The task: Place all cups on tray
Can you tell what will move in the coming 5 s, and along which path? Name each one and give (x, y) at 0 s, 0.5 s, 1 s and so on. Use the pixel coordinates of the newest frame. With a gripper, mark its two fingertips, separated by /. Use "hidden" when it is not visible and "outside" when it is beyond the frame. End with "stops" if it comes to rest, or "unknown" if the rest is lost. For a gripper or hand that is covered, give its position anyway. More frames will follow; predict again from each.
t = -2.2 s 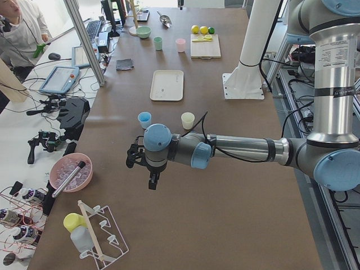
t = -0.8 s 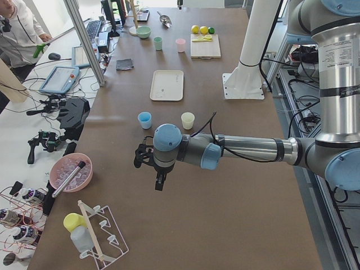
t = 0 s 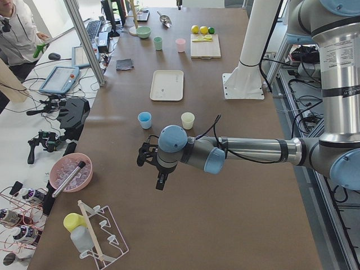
robot's left gripper: (160, 185)/(166, 166) (159, 184)/(165, 165) (159, 180)/(165, 161) (160, 158)/(165, 140) (170, 137)/(172, 123) (178, 125)/(180, 111) (180, 122)/(182, 109) (181, 119)/(183, 106) (185, 119)/(186, 106) (186, 125)/(188, 113) (186, 128)/(187, 120)
robot's right gripper: (179, 11)/(177, 7) (179, 12)/(177, 8) (177, 11)/(175, 7) (177, 13)/(173, 9) (179, 19)/(175, 16) (180, 30)/(178, 27) (180, 37)/(178, 34) (178, 41)/(176, 38) (179, 43)/(178, 41) stops

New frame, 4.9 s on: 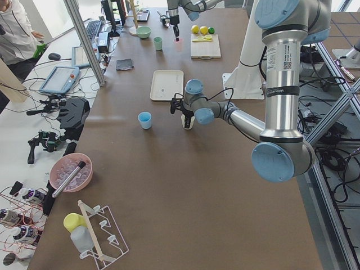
cream cup: (188, 120) (184, 109) (180, 97) (177, 91) (175, 91) (172, 90) (171, 90) hidden hidden hidden (171, 90)
pink cup: (178, 45) (177, 51) (175, 58) (174, 61) hidden hidden hidden (174, 69) stops
robot's left gripper: (186, 128)/(187, 118) (186, 124)/(186, 122) (183, 107)/(183, 106) (174, 91)/(174, 91) (170, 91)/(170, 91) (169, 94)/(171, 85) (158, 104)/(162, 93) (146, 116)/(150, 105) (144, 119)/(148, 107) (143, 121)/(147, 110) (143, 126)/(146, 115)
robot's right gripper: (178, 42)/(177, 42) (174, 48)/(174, 48) (175, 56)/(175, 56) (174, 62)/(174, 62) (174, 63)/(174, 63) (169, 57)/(169, 54) (158, 40)/(158, 36) (154, 35)/(154, 30) (157, 38)/(158, 33) (159, 40)/(160, 38) (157, 41)/(157, 41)

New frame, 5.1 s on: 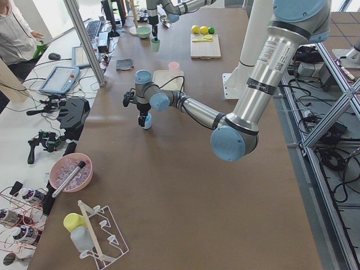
blue cup: (145, 120) (145, 120) (147, 113) (152, 101) (157, 90) stops
green cup: (155, 45) (158, 55) hidden hidden hidden hidden hidden (163, 70) stops
robot's left gripper: (143, 126)/(146, 116) (145, 125)/(148, 118) (146, 118)/(146, 118) (151, 96)/(151, 95) (158, 88)/(158, 87) (154, 91)/(155, 85) (147, 109)/(151, 97) (140, 141)/(147, 128) (147, 168)/(155, 153) (150, 173)/(156, 156) (150, 173)/(156, 156)
robot's right gripper: (156, 41)/(156, 41) (157, 51)/(158, 51) (163, 61)/(163, 61) (164, 64)/(165, 64) (162, 63)/(164, 59) (158, 54)/(161, 50) (156, 39)/(157, 34) (160, 21)/(160, 16) (165, 11)/(164, 6) stops

